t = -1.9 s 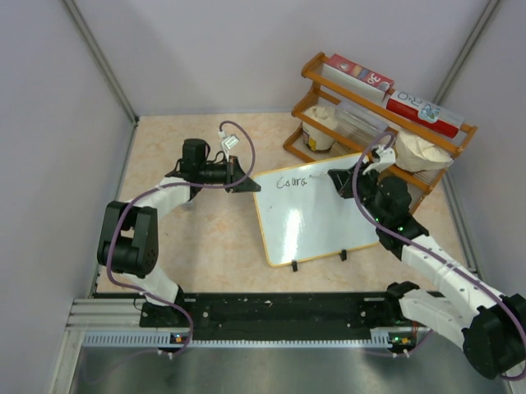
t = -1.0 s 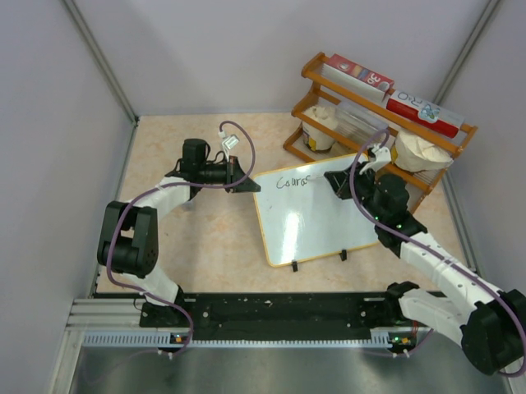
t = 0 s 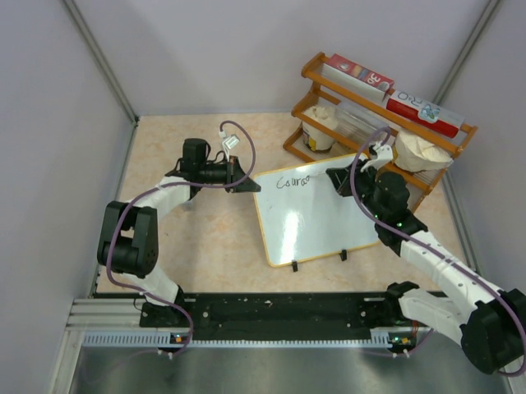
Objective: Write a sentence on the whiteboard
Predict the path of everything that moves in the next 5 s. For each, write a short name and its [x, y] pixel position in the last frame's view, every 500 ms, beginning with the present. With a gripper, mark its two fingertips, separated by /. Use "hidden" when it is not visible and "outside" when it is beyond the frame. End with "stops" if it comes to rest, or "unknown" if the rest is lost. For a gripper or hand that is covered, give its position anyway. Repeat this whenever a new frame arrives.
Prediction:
robot's right gripper: [329, 169]/[331, 168] [330, 170]/[331, 170] [330, 175]/[332, 175] [329, 181]/[330, 180] [326, 179]/[327, 179] [333, 171]/[334, 171] [332, 172]/[334, 172] [334, 171]/[336, 171] [335, 166]/[337, 166] [332, 170]/[333, 170] [334, 172]/[336, 172]

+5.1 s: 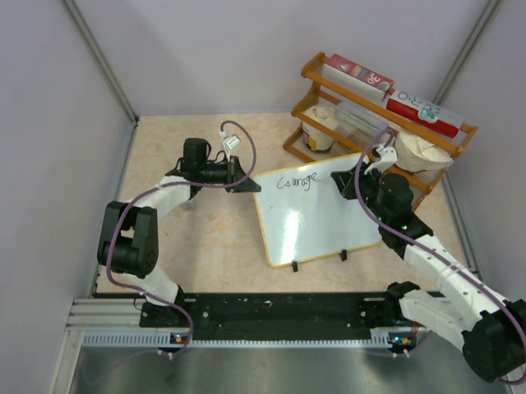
white marker pen: [328, 176] [330, 175] [333, 171] [338, 170] [339, 171] [339, 172] [338, 169] stops
robot's right gripper: [334, 172]/[336, 172] [337, 171]/[339, 171] [340, 167]/[342, 167] [346, 166]/[347, 166] stops

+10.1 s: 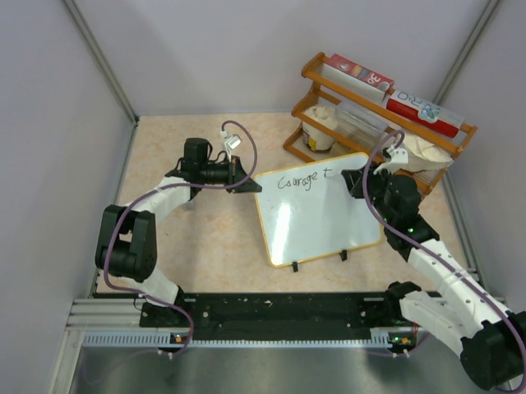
robot's right gripper: [345, 170]/[347, 170] [348, 173]/[349, 173] [349, 171]/[351, 171] [353, 167]/[355, 168] [351, 167]/[353, 168] [352, 172]/[354, 172] [355, 171]/[357, 171] [352, 166]/[354, 166] [351, 166]/[352, 166] [357, 170]/[358, 170] [346, 177]/[348, 177]

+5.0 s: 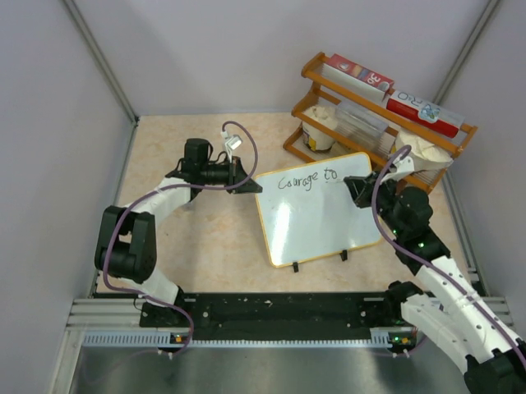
white marker pen: [340, 181] [325, 187] [314, 191] [306, 194] [305, 196] [305, 197] [303, 197] [302, 201] [301, 206] [300, 208] [299, 203]
robot's right gripper: [346, 177]/[348, 177] [335, 183]/[336, 182] [322, 187]/[324, 186] [311, 190]/[313, 189] [312, 192]/[313, 191] [309, 194]/[311, 193] [306, 194]/[308, 193] [305, 197]/[307, 196] [306, 203]/[307, 202] [304, 205]/[305, 204] [302, 199]/[304, 198]

